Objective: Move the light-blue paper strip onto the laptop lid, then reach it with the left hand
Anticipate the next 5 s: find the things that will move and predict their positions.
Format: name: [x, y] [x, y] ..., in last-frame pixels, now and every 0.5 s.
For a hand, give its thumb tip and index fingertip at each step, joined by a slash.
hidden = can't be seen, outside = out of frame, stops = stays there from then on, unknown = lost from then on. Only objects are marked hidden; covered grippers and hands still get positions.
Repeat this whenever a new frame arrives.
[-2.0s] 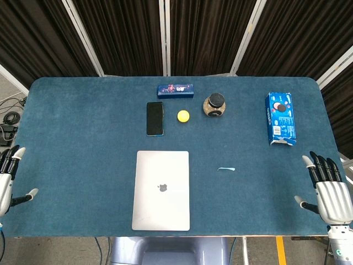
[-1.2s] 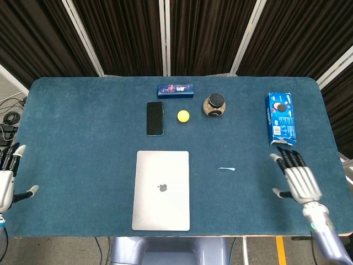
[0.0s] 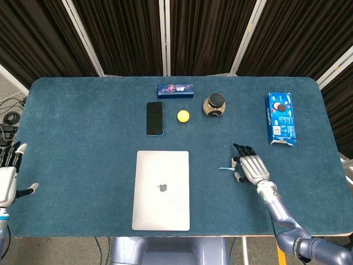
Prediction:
light-blue paper strip: [226, 169] [227, 168] [225, 172] [220, 171] hidden [161, 190] [156, 186] stops
left robot hand: [38, 184]/[26, 145] [38, 184]/[26, 145] [38, 184]/[26, 145] [38, 184]/[25, 144] [37, 183]/[24, 143] [35, 182]/[22, 142] [35, 183]/[21, 142] [40, 183]/[29, 144] [58, 180]/[55, 144] [93, 171]/[105, 151] [134, 180]/[145, 170]
right robot hand: [235, 173]/[233, 167] [233, 172]/[232, 167] [231, 171]/[231, 168] [211, 169]/[210, 166] [177, 169]/[175, 165] [159, 181]/[155, 178] [156, 187]/[139, 170] [181, 172]/[161, 151] [241, 165]/[225, 132] [278, 181]/[274, 143] [283, 183]/[284, 144]

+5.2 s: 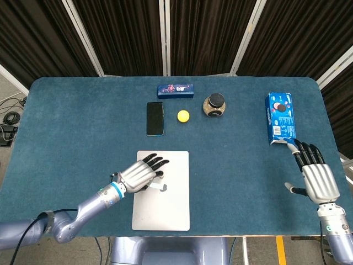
left robot hand: [150, 183]/[162, 177] [153, 188]/[163, 183] [154, 189]/[162, 185] [154, 189]/[163, 186] [155, 190]/[163, 188] stops
right robot hand: [285, 184]/[288, 145] [286, 183]/[290, 144] [286, 183]/[291, 144] [287, 183]/[292, 143] [288, 183]/[293, 142] [288, 182]/[295, 142] [289, 182]/[296, 142] stops

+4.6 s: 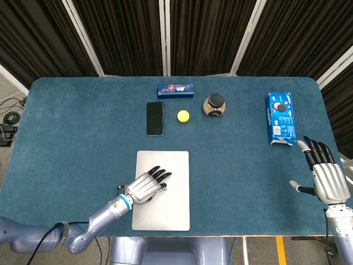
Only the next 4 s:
left robot hand: [156, 191]/[164, 189] [157, 192]/[165, 188] [157, 192]/[166, 188] [157, 192]/[166, 188] [158, 193]/[167, 188] [158, 192]/[167, 188] [157, 188]/[167, 181] [143, 174]/[155, 154] [88, 170]/[89, 135]

